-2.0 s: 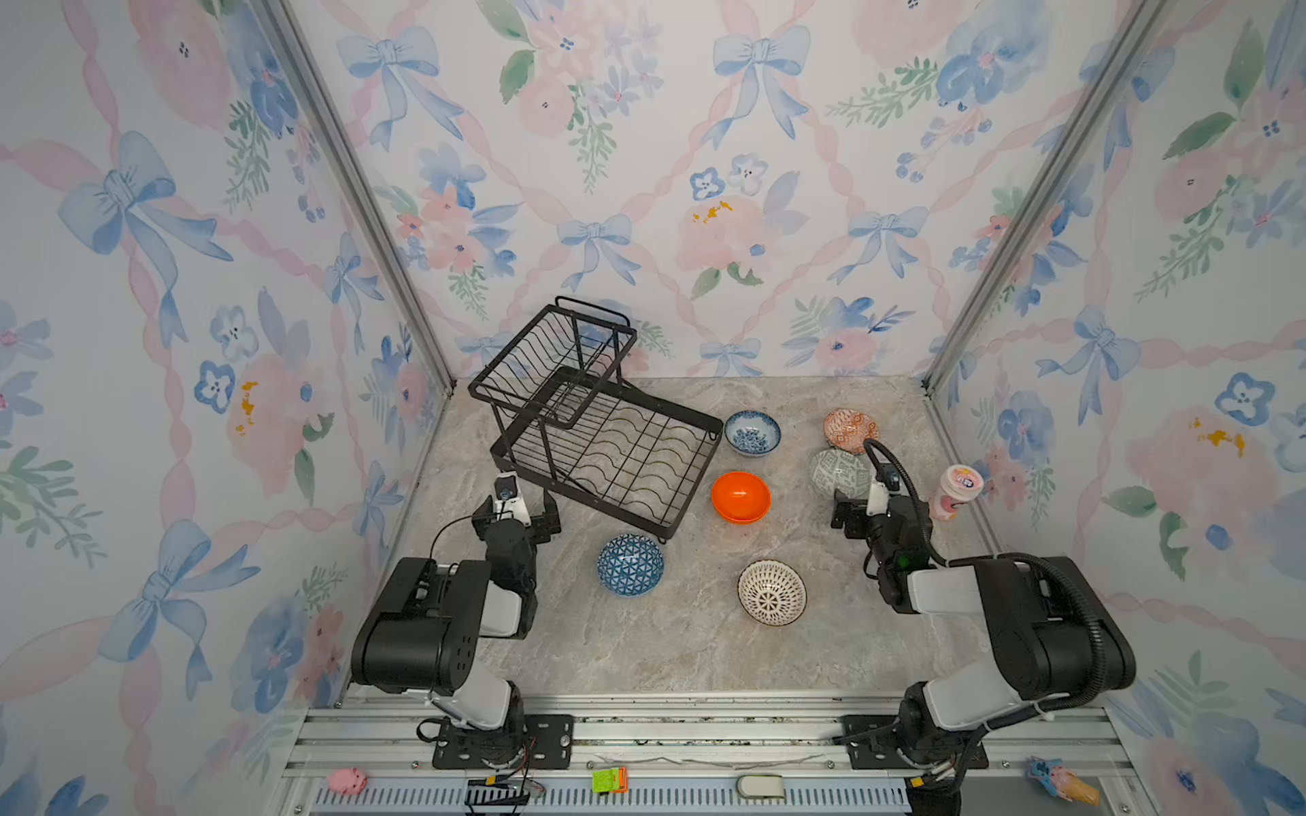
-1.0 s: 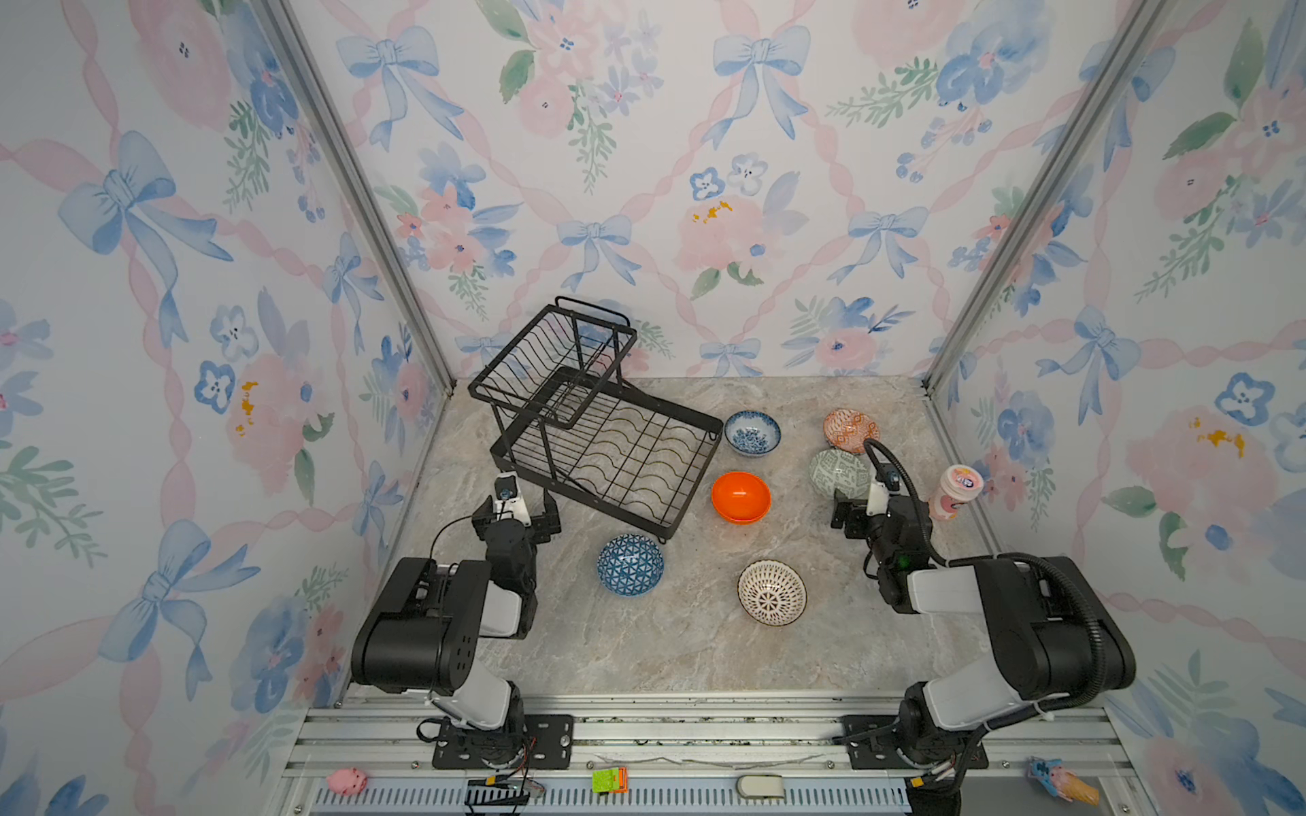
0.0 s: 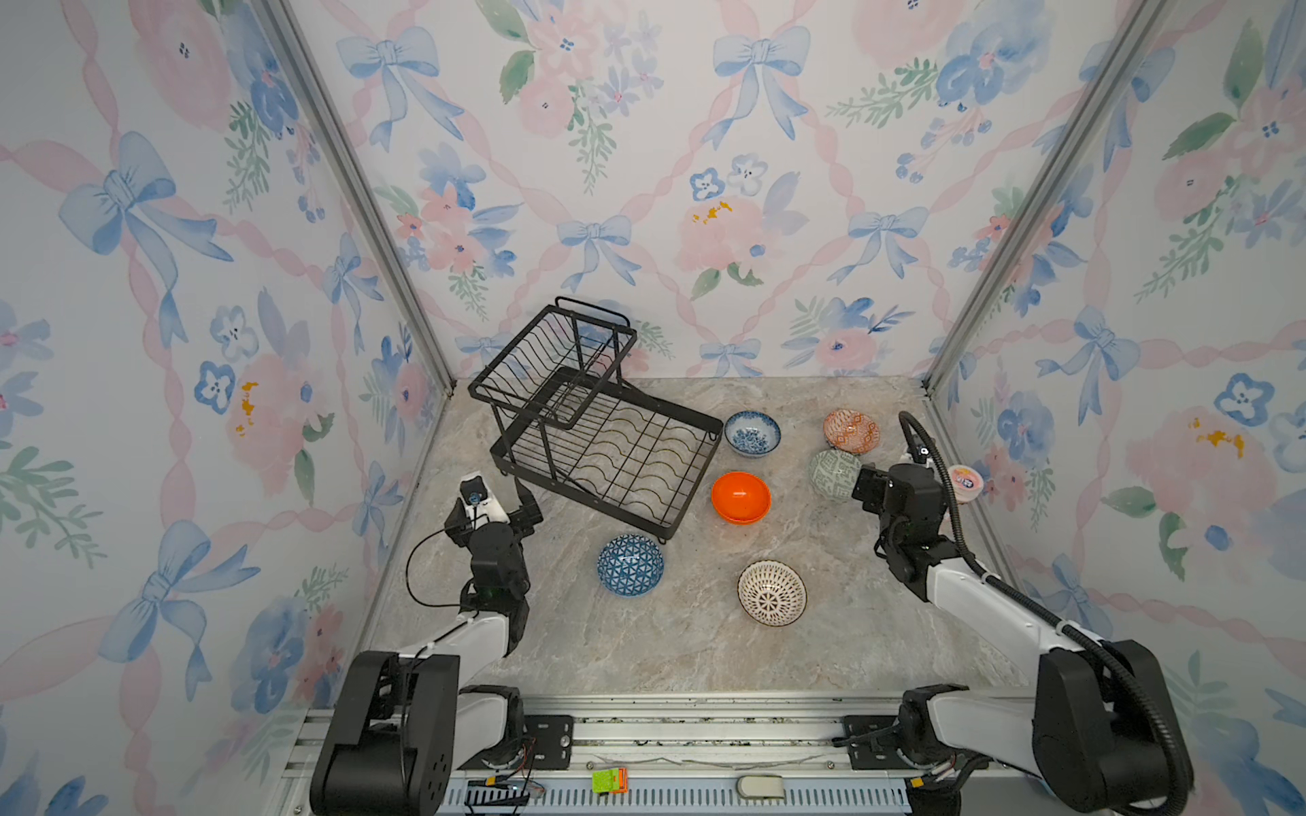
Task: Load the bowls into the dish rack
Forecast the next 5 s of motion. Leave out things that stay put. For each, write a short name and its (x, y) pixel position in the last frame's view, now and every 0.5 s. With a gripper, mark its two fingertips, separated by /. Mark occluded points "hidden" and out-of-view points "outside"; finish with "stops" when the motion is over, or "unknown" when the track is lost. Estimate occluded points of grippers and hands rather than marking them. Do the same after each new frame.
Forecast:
black wire dish rack: (594, 424) (594, 424) (594, 424) (594, 424) (583, 421) (572, 418) (562, 417) (553, 420) stops
robot's left gripper: (463, 500)/(517, 481) (450, 535)/(496, 499) (525, 516)/(569, 493) (540, 520)/(585, 500) (548, 524)/(592, 504) (551, 529)/(594, 509) (552, 538)/(595, 517) (561, 526)/(606, 506) (573, 522)/(621, 509) (582, 535)/(632, 528) (584, 559)/(631, 553)
robot's right gripper: (872, 466)/(926, 481) (807, 451)/(861, 462) (682, 483)/(727, 485) (663, 494)/(689, 496) (675, 494)/(688, 495) (683, 470)/(690, 470) (667, 449)/(670, 449) (663, 446)/(675, 445) (667, 439)/(711, 436) (720, 436)/(769, 435) (719, 478)/(768, 473)

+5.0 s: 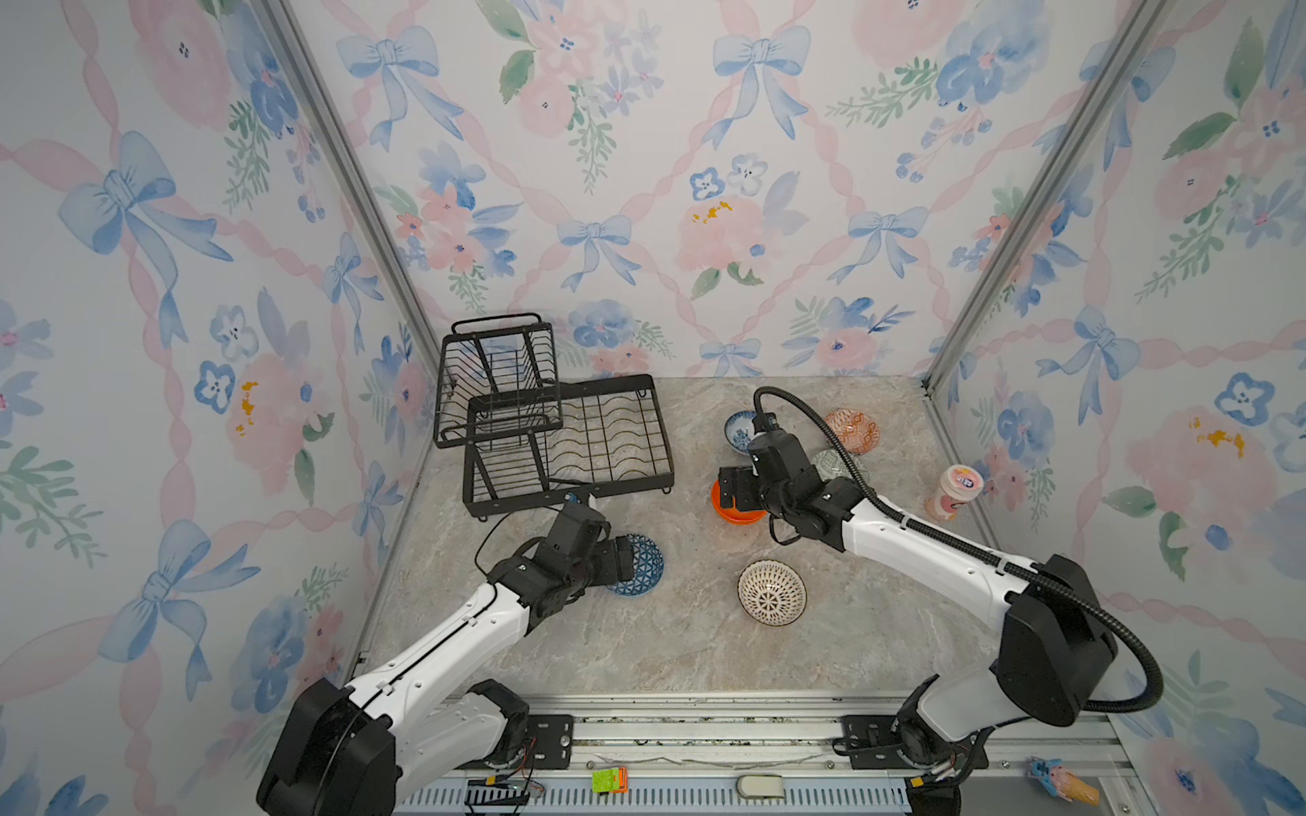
dark blue patterned bowl: (631, 563) (631, 563) (631, 563) (636, 562) (652, 541) (670, 528) stops
robot's left gripper: (584, 559)/(631, 552) (587, 576)/(616, 573) (595, 574)/(609, 573) (602, 570)/(607, 570) (621, 539)/(622, 539) (643, 523)/(644, 523) (646, 519)/(654, 519) (641, 516)/(659, 516) (623, 512)/(670, 513) (607, 507)/(658, 509) (583, 507)/(634, 503)
robot's right gripper: (719, 478)/(768, 473) (703, 491)/(750, 481) (708, 482)/(757, 474) (709, 481)/(758, 474) (711, 484)/(760, 478) (713, 484)/(760, 482) (710, 487)/(756, 484) (709, 487)/(756, 484) (708, 488)/(754, 485) (696, 493)/(742, 488) (682, 509)/(717, 504)

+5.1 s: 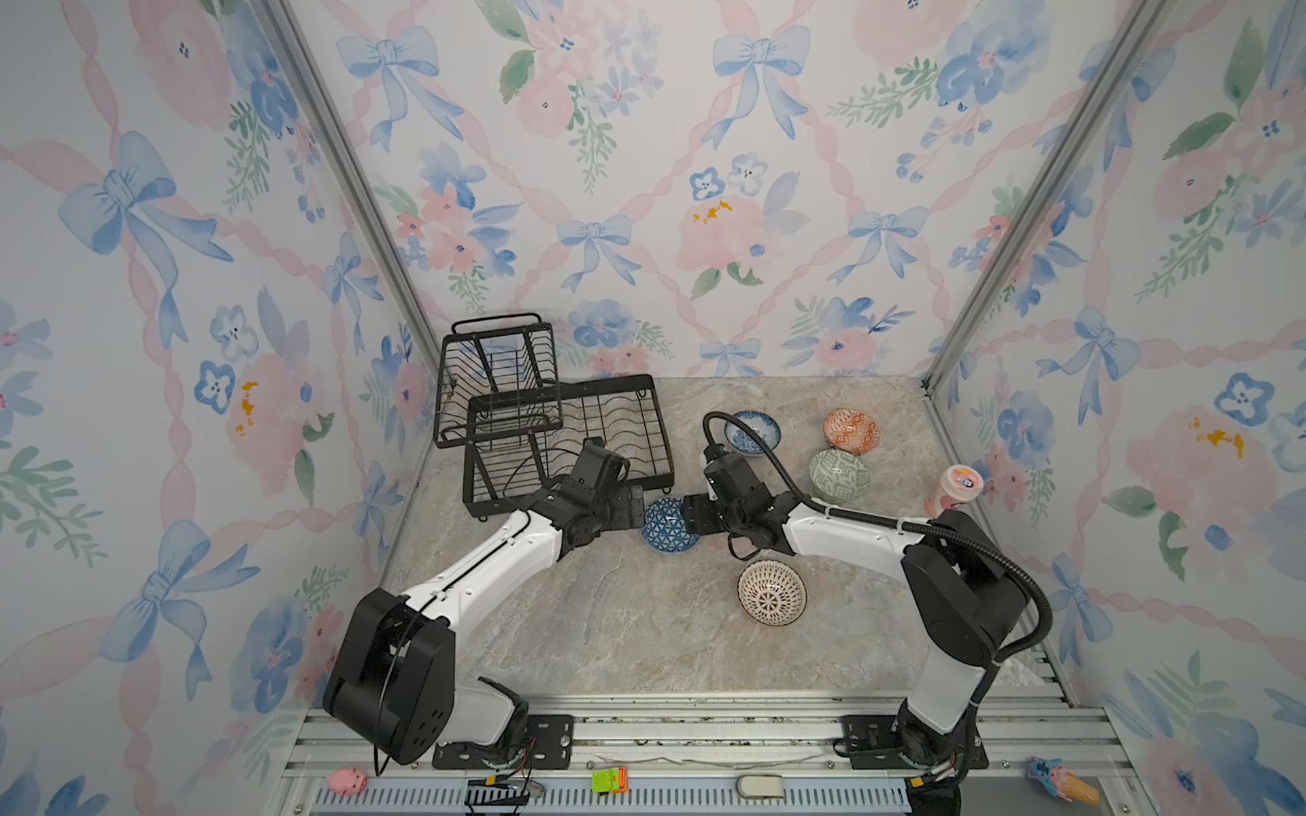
dark blue patterned bowl: (671, 524) (671, 524) (671, 524) (671, 524) (671, 524) (671, 526) (674, 516) (681, 501) (688, 490) (695, 484) (698, 481)
robot's left gripper: (587, 509)/(637, 505) (593, 520)/(642, 513) (593, 522)/(643, 515) (593, 523)/(643, 516) (593, 526)/(642, 518) (597, 526)/(646, 519) (605, 511)/(653, 502) (631, 466)/(677, 453) (645, 459)/(684, 440) (661, 470)/(691, 447) (660, 487)/(686, 467)
robot's right gripper: (680, 511)/(712, 506) (681, 519)/(706, 515) (683, 517)/(710, 511) (682, 526)/(705, 521) (680, 533)/(701, 529) (686, 531)/(699, 530) (694, 516)/(697, 516) (706, 487)/(709, 486) (715, 479)/(718, 478) (721, 476)/(724, 475) (725, 473)/(728, 473)

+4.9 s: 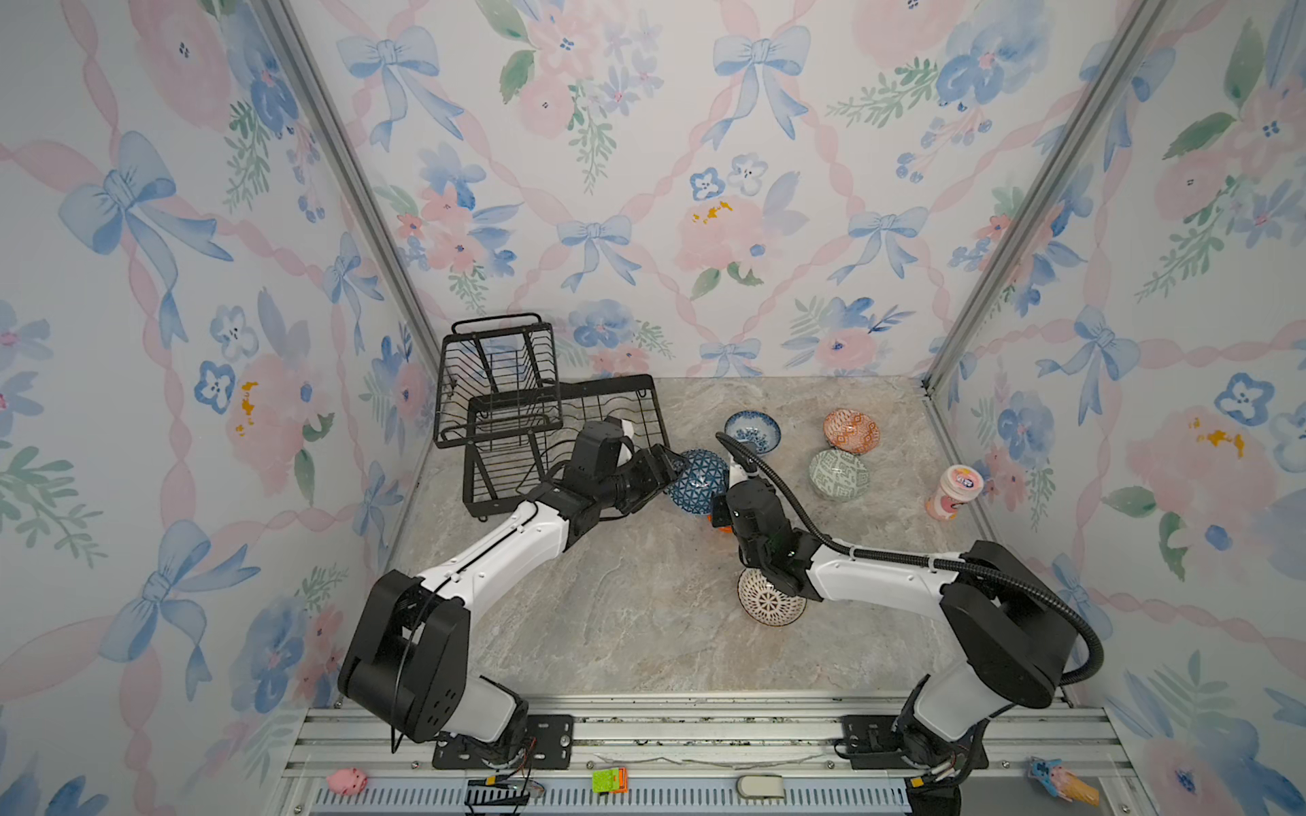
dark blue patterned bowl: (698, 481) (698, 481) (698, 483) (696, 487) (691, 489) (685, 477) (672, 452) (672, 439) (669, 439) (661, 444) (656, 441)
robot's left gripper: (661, 484)/(687, 463) (661, 484)/(684, 474) (663, 485)/(679, 481) (669, 490)/(671, 490) (663, 496)/(665, 496) (658, 484)/(660, 484) (642, 464)/(644, 463) (645, 444)/(647, 444) (642, 446)/(644, 446) stops
robot's right gripper: (724, 473)/(727, 473) (725, 473)/(727, 473) (722, 475)/(725, 475) (721, 477)/(724, 476) (715, 480)/(722, 479) (699, 482)/(744, 477) (724, 431)/(773, 443) (712, 405)/(744, 435) (673, 397)/(692, 429) (655, 399)/(665, 424) (649, 412)/(650, 414)

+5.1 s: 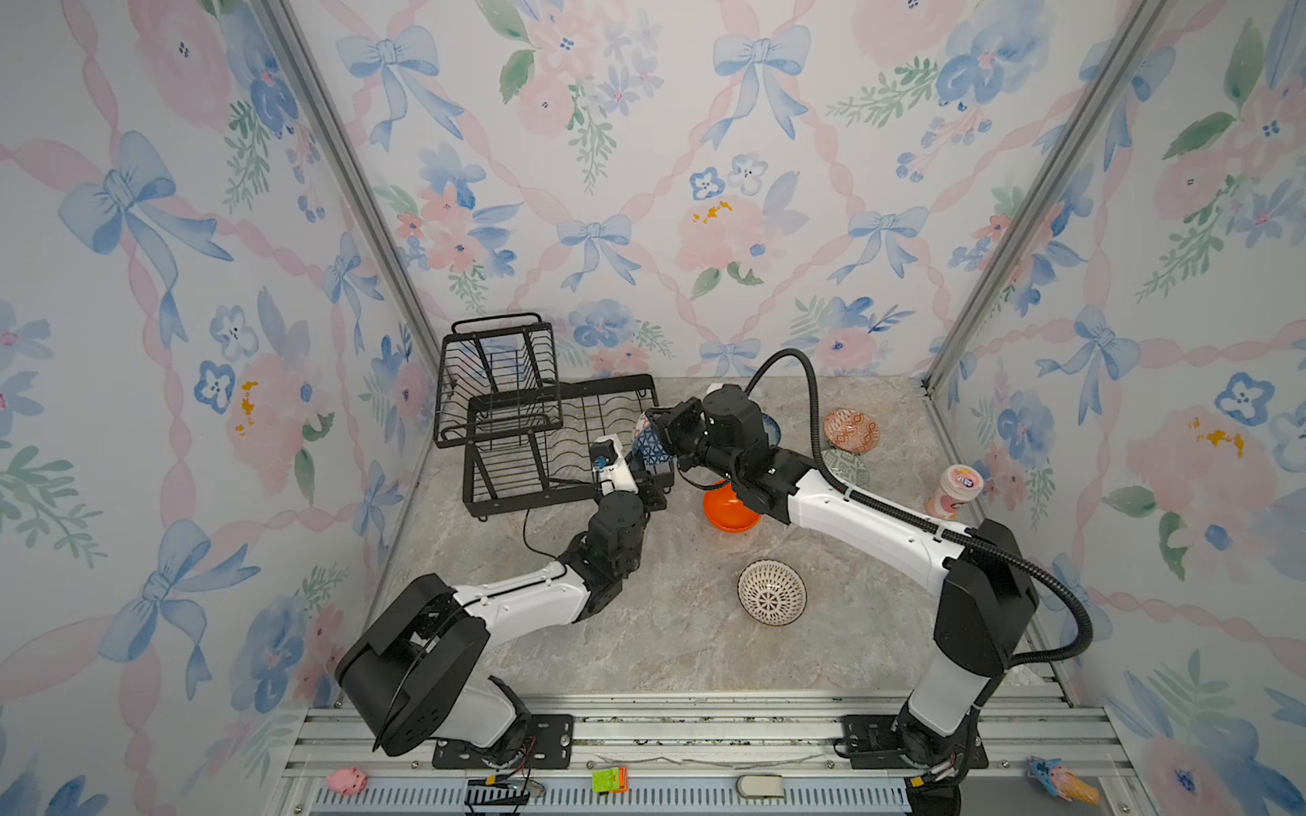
dark blue patterned bowl: (655, 441) (660, 423) (648, 404) (634, 393) (628, 392) (626, 394) (626, 394) (625, 397) (622, 392) (620, 379) (620, 374)
robot's left gripper: (635, 454)/(642, 453) (592, 460)/(638, 451) (563, 441)/(612, 427) (559, 407)/(604, 389) (548, 377)/(593, 359) (545, 381)/(587, 362) (538, 372)/(581, 353) (530, 382)/(574, 361) (514, 361)/(562, 343) (517, 409)/(558, 389) (544, 503)/(579, 487)
robot's right gripper: (650, 411)/(650, 413) (662, 399)/(663, 401) (644, 391)/(645, 392) (620, 377)/(621, 378) (610, 370)/(611, 371) (613, 380)/(615, 382) (612, 379)/(613, 380) (607, 385)/(608, 386) (604, 384)/(605, 385) (600, 359)/(602, 360) (603, 362)/(604, 363)

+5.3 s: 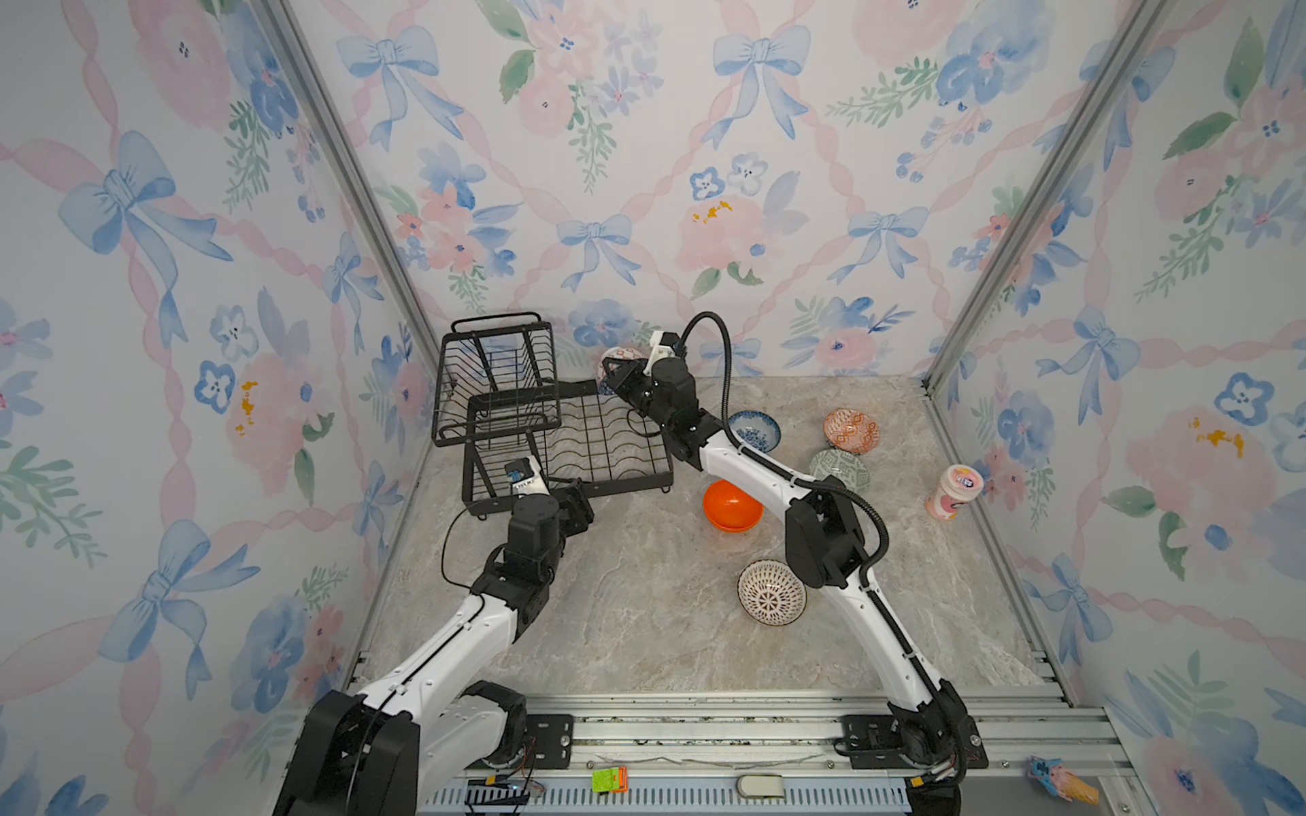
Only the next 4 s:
dark blue patterned bowl: (620, 371) (631, 373) (633, 376) (635, 377) (635, 379) (638, 373) (655, 371) stops
robot's left gripper: (544, 494)/(579, 482) (540, 484)/(570, 476) (549, 470)/(561, 468) (556, 467)/(557, 467) (553, 472)/(558, 471) (520, 474)/(565, 465) (517, 467)/(564, 462) (519, 455)/(557, 450) (535, 450)/(540, 449)
robot's right gripper: (605, 359)/(607, 360) (616, 357)/(618, 359) (618, 361)/(619, 363) (621, 364)/(622, 365) (622, 366)/(623, 367) (624, 358)/(625, 360) (648, 350)/(648, 351) (655, 355)/(655, 357) (658, 358)/(659, 359)

